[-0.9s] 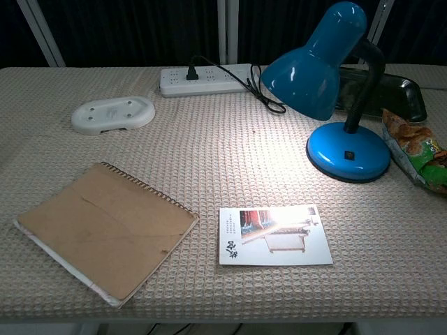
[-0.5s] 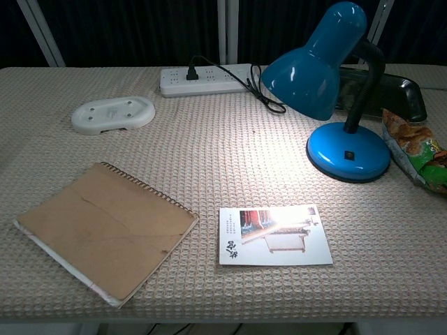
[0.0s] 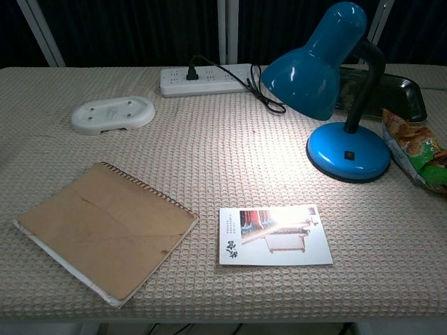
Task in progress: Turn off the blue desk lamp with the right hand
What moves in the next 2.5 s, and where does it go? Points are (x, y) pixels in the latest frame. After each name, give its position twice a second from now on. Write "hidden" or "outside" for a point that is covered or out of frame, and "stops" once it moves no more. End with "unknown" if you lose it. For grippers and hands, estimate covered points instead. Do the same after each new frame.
robot's right hand: outside outside outside (413, 183) (413, 185) (411, 191)

